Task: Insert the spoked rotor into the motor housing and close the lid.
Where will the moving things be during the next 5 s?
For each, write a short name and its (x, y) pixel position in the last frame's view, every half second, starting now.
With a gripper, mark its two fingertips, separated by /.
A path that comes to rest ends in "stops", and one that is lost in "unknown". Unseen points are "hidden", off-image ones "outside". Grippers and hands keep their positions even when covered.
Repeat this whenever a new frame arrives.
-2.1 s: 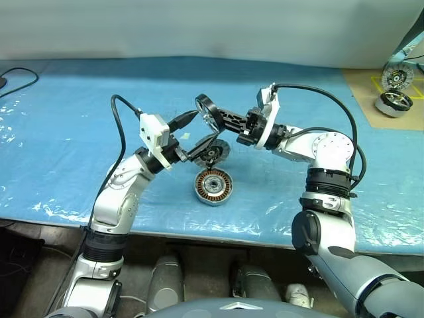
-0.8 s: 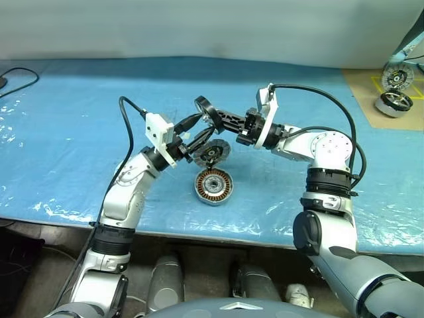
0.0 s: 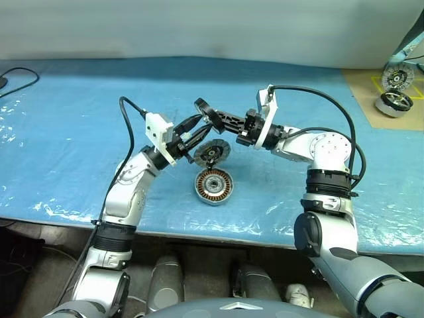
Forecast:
spoked rotor: (209, 116) (209, 118) (204, 117) (192, 123) (200, 168) (204, 180) (209, 178) (218, 186) (226, 193) stops
left gripper: (203, 115)/(213, 125) (203, 117)/(212, 127) (197, 116)/(206, 125) (185, 121)/(193, 131) (195, 162)/(196, 176) (199, 172)/(200, 186) (202, 166)/(202, 180) (202, 162)/(203, 179) (203, 158)/(203, 178) (201, 158)/(204, 178) (199, 160)/(203, 179)
right gripper: (209, 110)/(210, 119) (206, 107)/(207, 117) (207, 109)/(210, 117) (219, 107)/(224, 115) (221, 112)/(225, 120) (222, 117)/(226, 124) (220, 121)/(224, 128) (219, 124)/(223, 130) (218, 127)/(222, 133) (247, 136)/(238, 141) (262, 185)/(253, 215)

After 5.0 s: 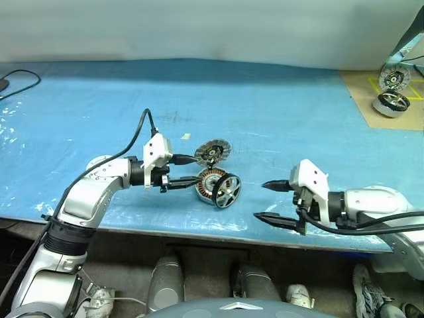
spoked rotor: (227, 191) (227, 191) (227, 192) (226, 192) (227, 191) (225, 189) (235, 183) (230, 169) (219, 174) (222, 178) (223, 176)
left gripper: (199, 160)/(203, 179) (198, 158)/(202, 176) (204, 160)/(208, 179) (207, 161)/(211, 180) (209, 161)/(213, 180) (209, 160)/(213, 180) (210, 159)/(214, 179) (201, 160)/(205, 180) (190, 177)/(194, 197) stops
right gripper: (262, 185)/(253, 215) (242, 181)/(231, 203) (244, 181)/(233, 205) (236, 182)/(228, 210) (233, 178)/(227, 207) (231, 183)/(225, 197) (242, 177)/(235, 190) (237, 162)/(230, 176) (225, 166)/(221, 181) (227, 169)/(225, 185) (227, 165)/(225, 182)

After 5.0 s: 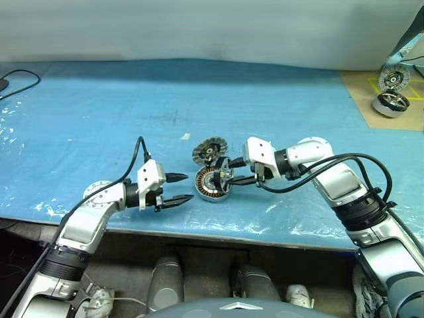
spoked rotor: (223, 176) (217, 174) (213, 180) (213, 180) (211, 179) (209, 178) (207, 177) (207, 169) (208, 164) (209, 159) (213, 158)
round motor housing: (213, 184) (213, 184) (213, 184) (213, 184) (211, 182) (210, 181) (208, 180) (207, 172) (208, 167) (209, 162) (213, 161)
round grey motor lid: (210, 151) (210, 151) (209, 151) (209, 151) (208, 150) (206, 148) (205, 147) (207, 140) (210, 135) (212, 130) (218, 130)
left gripper: (189, 177)/(195, 196) (193, 176)/(198, 195) (195, 174)/(201, 193) (185, 158)/(193, 176) (180, 158)/(189, 174) (178, 159)/(187, 174) (176, 159)/(185, 174) (174, 146)/(184, 159) (170, 130)/(182, 140) (167, 115)/(180, 121) (207, 111)/(212, 115)
right gripper: (227, 165)/(225, 182) (225, 163)/(229, 186) (222, 159)/(226, 188) (207, 160)/(206, 169) (204, 164)/(202, 172) (202, 168)/(201, 175) (201, 171)/(200, 177) (206, 159)/(204, 167) (213, 149)/(209, 158) (220, 139)/(214, 149) (233, 147)/(226, 155)

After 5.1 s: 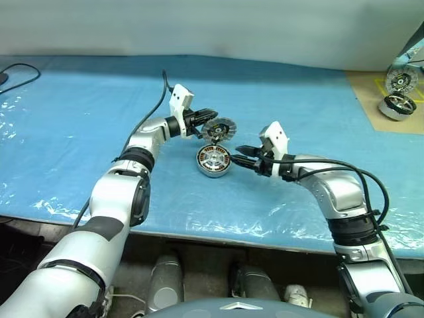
round motor housing: (214, 161) (218, 161) (219, 162) (217, 161) (213, 161) (211, 161) (209, 161) (206, 159) (199, 157) (196, 158) (193, 158)
round grey motor lid: (219, 131) (223, 148) (221, 158) (219, 157) (216, 156) (213, 156) (209, 157) (206, 156) (199, 154) (195, 155) (192, 155)
left gripper: (215, 111)/(218, 113) (231, 135)/(233, 140) (222, 152)/(223, 157) (203, 160)/(205, 165) (186, 168)/(189, 173) (182, 170)/(185, 174) (180, 172)/(182, 176) (180, 173)/(183, 177) (181, 171)/(183, 175) stops
right gripper: (235, 148)/(228, 156) (255, 147)/(247, 154) (256, 140)/(248, 147) (237, 142)/(227, 157) (220, 143)/(209, 165) (215, 144)/(205, 164) (211, 145)/(202, 162) (208, 145)/(198, 160) (202, 143)/(191, 157) (199, 143)/(188, 157) (196, 144)/(184, 158)

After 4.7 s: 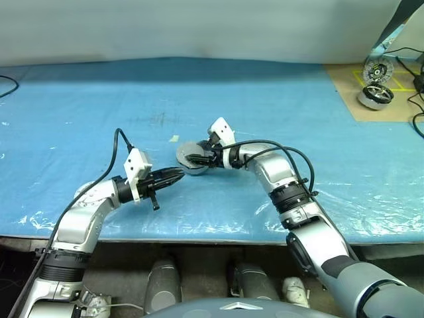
round motor housing: (193, 159) (193, 158) (205, 161) (215, 165) stops
round grey motor lid: (193, 155) (192, 155) (205, 158) (214, 162) stops
left gripper: (184, 169)/(185, 174) (180, 168)/(182, 172) (174, 158)/(176, 162) (181, 154)/(184, 158) (197, 158)/(199, 161) (202, 159)/(205, 162) (203, 160)/(205, 162) (203, 161)/(205, 164) (202, 161)/(204, 164) stops
right gripper: (197, 143)/(185, 157) (195, 144)/(184, 158) (207, 146)/(196, 163) (215, 150)/(206, 169) (217, 153)/(209, 172) (218, 154)/(209, 173) (217, 154)/(207, 174) (220, 152)/(210, 170) (228, 150)/(229, 160) (226, 158)/(231, 166) (214, 165)/(220, 173)

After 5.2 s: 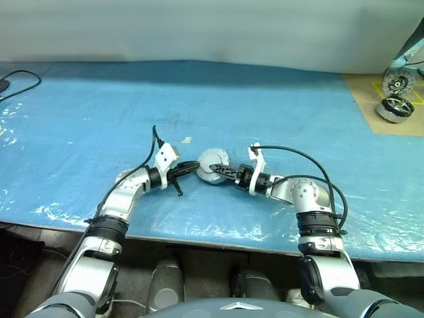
round motor housing: (213, 167) (214, 159) (214, 147) (209, 143) (204, 140) (205, 141) (204, 140) (205, 139) (188, 135) (172, 136) (156, 137)
round grey motor lid: (213, 164) (214, 156) (214, 144) (209, 140) (203, 138) (205, 139) (204, 139) (205, 138) (188, 133) (172, 133) (156, 134)
left gripper: (199, 162)/(201, 165) (190, 156)/(190, 160) (181, 136)/(177, 145) (194, 130)/(189, 142) (210, 129)/(203, 142) (203, 125)/(198, 138) (200, 123)/(196, 137) (203, 123)/(198, 136) (183, 120)/(180, 133) (162, 124)/(161, 136) (141, 127)/(142, 138)
right gripper: (209, 166)/(215, 174) (211, 158)/(216, 167) (211, 145)/(216, 155) (207, 142)/(212, 152) (201, 140)/(207, 150) (201, 141)/(207, 150) (199, 141)/(206, 150) (200, 135)/(208, 148) (202, 136)/(211, 148) (204, 141)/(212, 151) (206, 146)/(212, 154)

